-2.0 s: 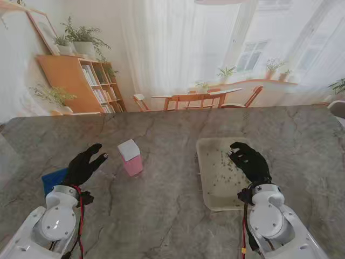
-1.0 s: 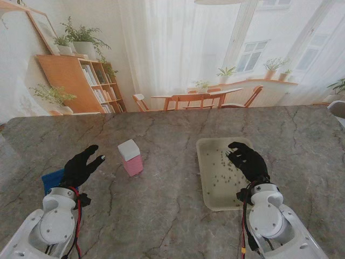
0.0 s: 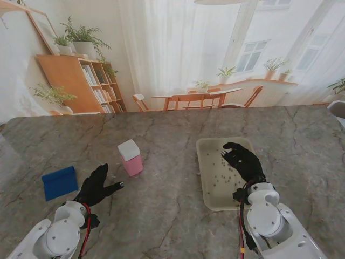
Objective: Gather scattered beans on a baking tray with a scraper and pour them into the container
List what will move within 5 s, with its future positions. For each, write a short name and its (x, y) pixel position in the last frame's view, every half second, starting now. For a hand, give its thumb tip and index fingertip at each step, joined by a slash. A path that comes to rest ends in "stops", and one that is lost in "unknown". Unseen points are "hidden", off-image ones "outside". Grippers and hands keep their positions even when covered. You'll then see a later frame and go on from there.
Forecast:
pink container: (132, 162) (132, 162) (132, 162) (132, 162) (132, 162) (132, 161) (132, 161) (133, 160) (139, 151) (144, 143) (155, 145)
white square lid: (129, 149) (129, 149) (129, 149) (129, 149) (129, 149) (128, 148) (131, 148) (133, 147) (137, 138) (141, 129) (155, 130)
left hand: (122, 184)/(107, 165) (129, 181)/(113, 161) (135, 178)/(118, 159) (134, 174)/(116, 155) (134, 170)/(117, 153) (134, 166)/(119, 150) (135, 166)/(121, 150) (136, 166)/(123, 150) (142, 158)/(128, 141) (148, 151)/(132, 132) (158, 153)/(145, 131)
right hand: (222, 153)/(223, 147) (222, 153)/(223, 148) (222, 153)/(222, 149) (222, 154)/(222, 150) (222, 154)/(222, 151) (222, 154)/(222, 152) (224, 154)/(224, 151) (226, 154)/(226, 151) (222, 152)/(223, 148) (219, 150)/(220, 146) (200, 149)/(201, 135)

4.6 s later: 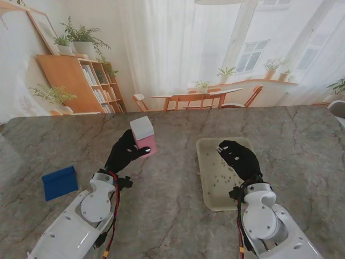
pink container: (145, 142) (158, 146) (168, 149) (169, 150) (169, 151) (168, 151) (168, 151) (167, 151) (167, 151) stops
white square lid: (142, 127) (159, 131) (173, 135) (175, 137) (176, 139) (175, 139) (175, 140) (175, 141) (175, 141) (173, 140) (171, 139)
left hand: (149, 150)/(133, 130) (160, 154)/(148, 132) (169, 158)/(161, 133) (169, 160)/(162, 134) (169, 161)/(163, 135) (168, 161)/(163, 135) (167, 161)/(161, 135) (167, 162)/(160, 134) (166, 161)/(160, 134) (164, 161)/(159, 133) (163, 161)/(158, 134)
right hand: (218, 149)/(219, 145) (195, 149)/(196, 132) (176, 149)/(176, 121) (173, 149)/(167, 121) (173, 148)/(164, 128) (172, 150)/(162, 130) (174, 151)/(161, 133) (176, 153)/(161, 138) (177, 152)/(161, 142) (173, 148)/(157, 134) (163, 144)/(155, 122)

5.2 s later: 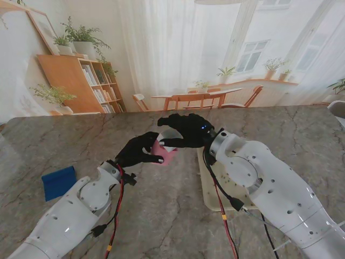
right hand: (160, 142)/(158, 124) (163, 148)/(156, 129) (169, 150)/(153, 132) (173, 145)/(149, 134) (163, 141)/(153, 126) (156, 140)/(154, 123) (161, 146)/(151, 130) (166, 147)/(151, 131) (161, 142)/(154, 125) (156, 137)/(157, 118) (160, 142)/(155, 122)

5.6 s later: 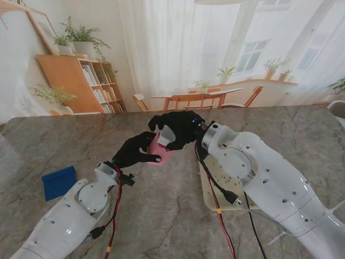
pink container: (160, 148) (160, 147) (160, 146) (154, 142) (152, 140) (151, 141) (151, 142) (151, 142) (151, 142) (154, 144) (158, 146)
white square lid: (168, 135) (169, 132) (183, 118) (233, 122) (272, 145) (289, 162) (289, 170) (290, 174) (291, 175) (292, 175) hidden
left hand: (160, 160)/(155, 133) (159, 159)/(154, 133) (158, 158)/(153, 132) (154, 153)/(146, 128) (152, 152)/(143, 128) (152, 152)/(143, 128) (152, 153)/(143, 129) (152, 154)/(143, 129) (152, 154)/(143, 129) (154, 155)/(145, 131) (158, 157)/(150, 134)
right hand: (167, 149)/(151, 128) (167, 145)/(156, 129) (178, 132)/(172, 115) (228, 135)/(223, 118) (266, 154)/(264, 138) (281, 168)/(282, 153) (281, 174)/(283, 159) (281, 178)/(282, 160) (279, 174)/(283, 153) (272, 153)/(280, 128) (238, 137)/(247, 114)

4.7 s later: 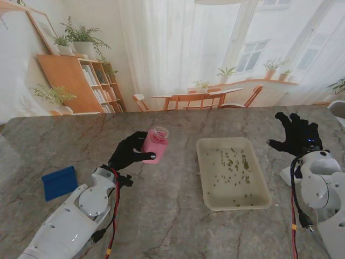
pink container: (155, 146) (161, 148) (168, 151) (172, 155) (173, 156) (170, 157) (165, 158) stops
left hand: (155, 156)/(147, 133) (161, 158)/(153, 136) (168, 161)/(161, 140) (171, 164)/(165, 142) (172, 165)/(167, 144) (169, 165)/(163, 145) (164, 166)/(158, 148) (162, 172)/(157, 150) (143, 167)/(137, 143) (103, 166)/(99, 143) (73, 174)/(70, 149)
right hand: (268, 142)/(277, 115) (228, 141)/(237, 120) (214, 148)/(222, 133) (214, 151)/(222, 137) (213, 151)/(222, 137) (214, 151)/(222, 137) (215, 151)/(223, 138) (216, 151)/(224, 139) (217, 150)/(225, 138) (216, 151)/(225, 139) (214, 151)/(223, 139)

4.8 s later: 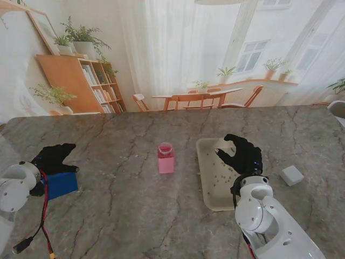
blue scraper: (60, 183) (60, 183) (60, 183) (60, 182) (61, 182) (63, 185) (66, 183) (69, 170) (78, 150) (113, 119) (148, 110)
left hand: (78, 169)/(75, 145) (65, 181)/(62, 156) (60, 187)/(58, 162) (59, 189)/(56, 166) (59, 191)/(56, 168) (61, 193)/(57, 168) (63, 189)/(59, 163) (64, 173)/(64, 156) (73, 152)/(73, 138) (109, 121)/(109, 106) (143, 113)/(144, 98)
right hand: (216, 151)/(225, 139) (211, 151)/(219, 139) (208, 152)/(216, 140) (207, 153)/(214, 141) (206, 152)/(214, 141) (206, 152)/(214, 142) (208, 152)/(215, 143) (209, 153)/(216, 143) (210, 150)/(217, 140) (205, 136)/(217, 115) (187, 133)/(199, 100)

